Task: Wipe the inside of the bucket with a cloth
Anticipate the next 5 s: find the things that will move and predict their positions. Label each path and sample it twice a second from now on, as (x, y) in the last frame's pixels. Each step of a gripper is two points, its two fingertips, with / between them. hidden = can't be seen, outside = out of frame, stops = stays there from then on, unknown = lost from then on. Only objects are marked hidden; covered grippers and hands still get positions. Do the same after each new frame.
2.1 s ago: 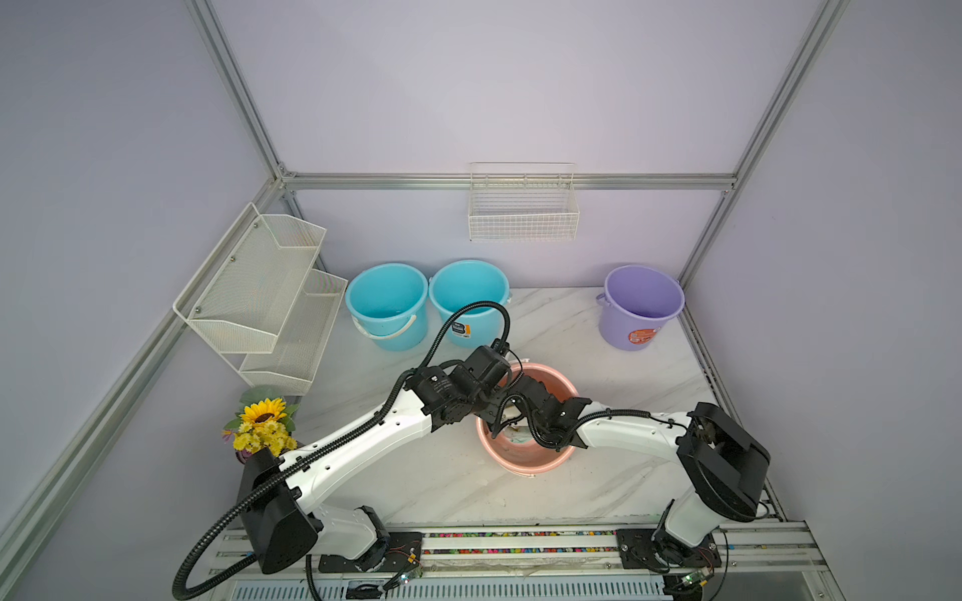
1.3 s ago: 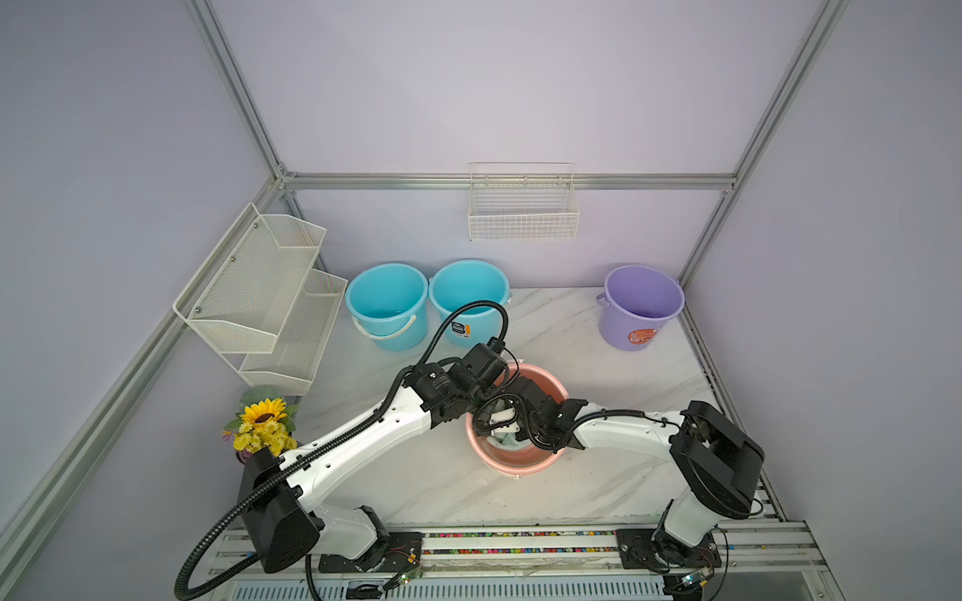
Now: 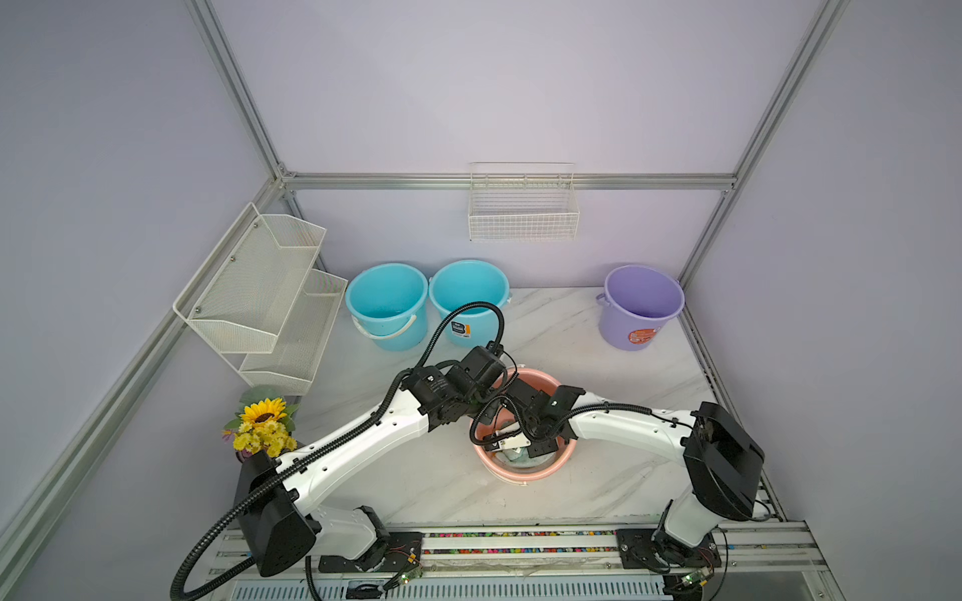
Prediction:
mint green cloth: (523, 454) (506, 442) (500, 427) (517, 403) (530, 392) (527, 403) (522, 428) (527, 435) (535, 431) (544, 427) (550, 419)
right gripper: (513, 451)/(519, 446) (500, 439)/(505, 433) (497, 424)/(502, 419) (513, 403)/(519, 398) (524, 394)/(531, 391) (519, 400)/(526, 396) (513, 419)/(519, 415) (519, 424)/(525, 420) (527, 418)/(534, 414) (535, 412)/(543, 409) (540, 412)/(547, 410)

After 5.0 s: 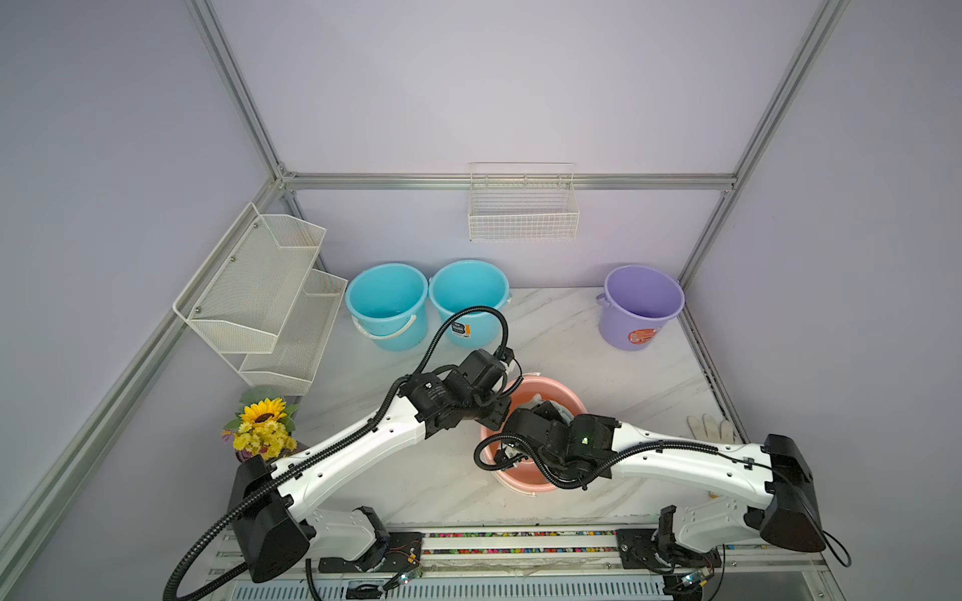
mint green cloth: (550, 419) (544, 418) (542, 432) (541, 447) (541, 458) (552, 431) (550, 448) (537, 455) (543, 440) (550, 429) (544, 427)
right gripper: (540, 412)/(547, 410) (534, 412)/(541, 410) (532, 425)/(539, 422) (530, 437)/(537, 434) (531, 448)/(537, 443) (544, 415)/(552, 412) (544, 433)/(550, 429) (528, 445)/(534, 440) (535, 427)/(541, 423) (543, 416)/(549, 412) (542, 417)/(548, 411)

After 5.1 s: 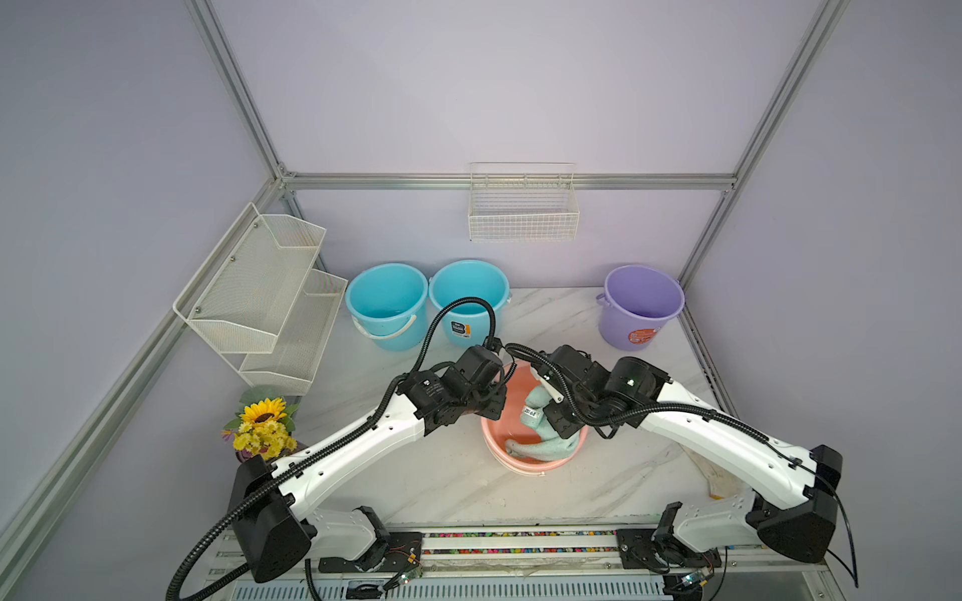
mint green cloth: (543, 427) (528, 440) (518, 438) (518, 433) (517, 435) (516, 437) (513, 433) (519, 427) (544, 439) (570, 409) (538, 380)
right gripper: (541, 418)/(547, 412) (523, 436)/(528, 430) (515, 436)/(518, 430) (514, 430)/(516, 424) (511, 432)/(513, 426) (508, 435)/(509, 428) (505, 431)/(507, 424) (513, 418)/(513, 410) (535, 431)/(540, 425) (562, 409)/(568, 404) (535, 383)/(540, 377)

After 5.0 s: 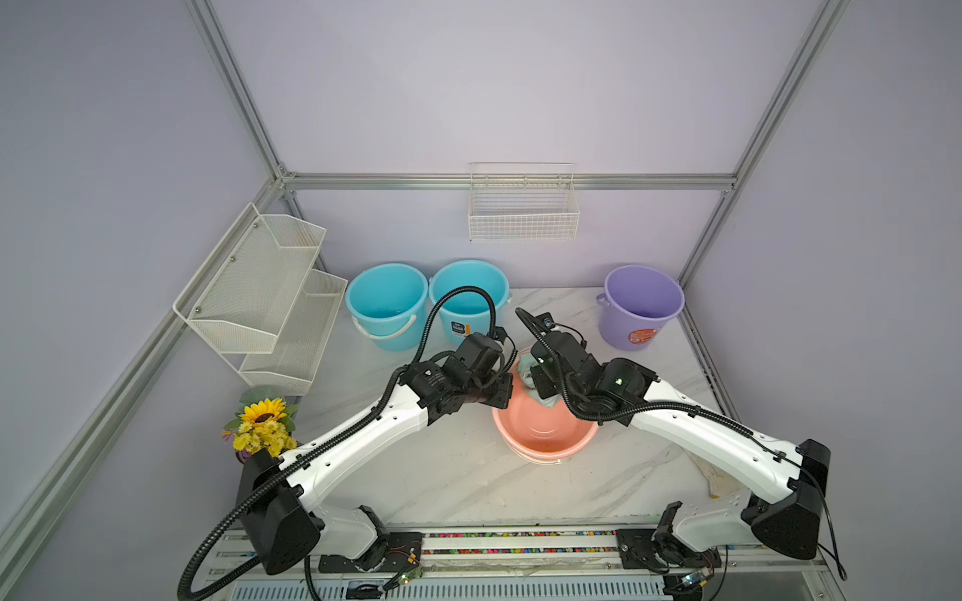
mint green cloth: (538, 380) (522, 405) (523, 427) (536, 433) (540, 398) (522, 375) (511, 402) (518, 427) (554, 418) (545, 382) (525, 383)
right gripper: (535, 383)/(540, 377) (521, 398)/(522, 391) (520, 420)/(521, 413) (537, 427)/(540, 420) (539, 397)/(543, 390) (520, 376)/(523, 368) (508, 397)/(510, 390) (513, 421)/(514, 414) (546, 416)/(551, 410) (540, 384)/(545, 378) (520, 377)/(522, 370)

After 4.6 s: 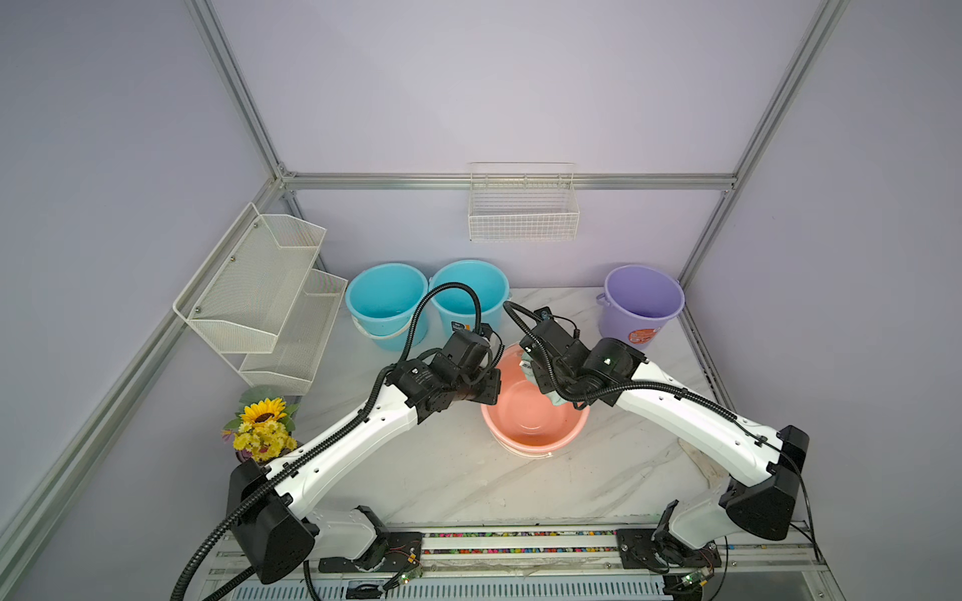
pink bucket: (535, 401) (531, 403) (521, 404) (485, 383) (470, 364) stops
mint green cloth: (543, 377) (522, 384) (540, 361) (571, 332) (578, 335) (571, 339) (553, 344) (544, 346) (540, 354) (538, 363) (536, 371)
left gripper: (483, 397)/(490, 398) (479, 398)/(487, 399) (471, 396)/(479, 397) (440, 376)/(447, 377) (426, 354)/(434, 356) (450, 351)/(459, 349) (499, 353)/(509, 344) (531, 387)/(543, 367) (537, 378)/(545, 366) (535, 368)/(541, 361) (534, 367)/(540, 360)
right gripper: (538, 379)/(543, 373) (518, 376)/(519, 369) (546, 344)/(546, 338) (585, 322)/(585, 316) (590, 323)/(590, 317) (582, 322)/(582, 316) (564, 324)/(564, 318) (547, 331)/(547, 325) (539, 347)/(537, 336) (568, 342)/(567, 331) (608, 328)/(610, 319)

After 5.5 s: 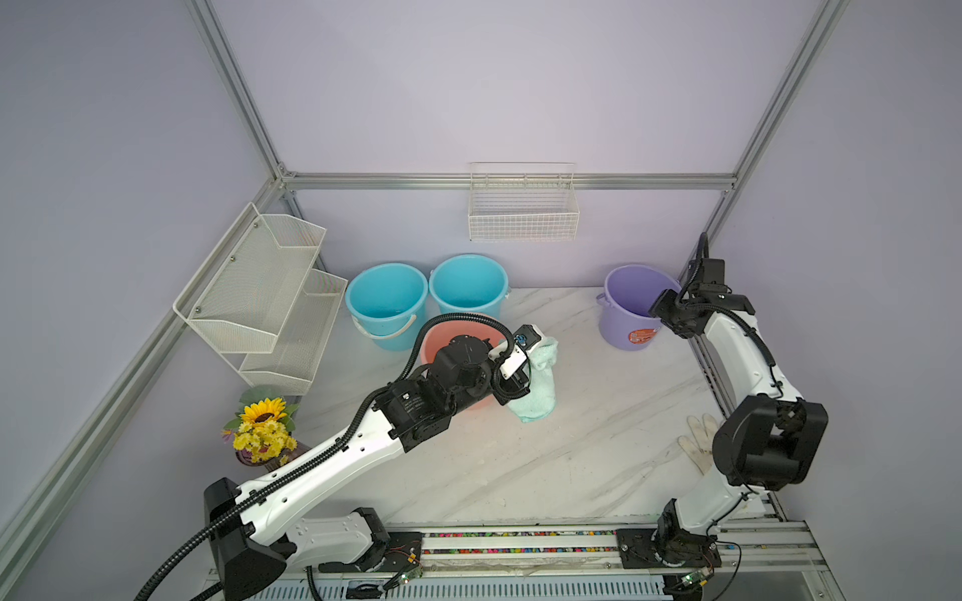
pink bucket: (466, 361) (466, 361) (460, 362) (453, 363) stops
mint green cloth: (534, 379) (534, 379) (545, 372) (556, 365) (562, 363) (560, 368) (559, 367) (559, 363) (559, 359) (560, 363) (560, 373)
purple bucket: (640, 307) (634, 304) (598, 324) (563, 345) (542, 354) (545, 346) (547, 341) (549, 339) (551, 336) (553, 339) (555, 345)
left gripper: (532, 365)/(538, 359) (532, 364)/(538, 358) (540, 356)/(546, 350) (548, 347)/(554, 341) (554, 348)/(561, 343) (558, 362)/(565, 358) (559, 366)/(567, 362) (559, 363)/(567, 358) (559, 359)/(567, 354) (561, 364)/(569, 359) (565, 376)/(573, 370)
right gripper: (651, 314)/(655, 307) (651, 307)/(657, 304) (623, 323)/(629, 321) (594, 339)/(601, 338) (578, 348)/(586, 349) (581, 347)/(588, 349) (583, 346)/(590, 348) (585, 345)/(592, 347) (587, 344)/(594, 346) stops

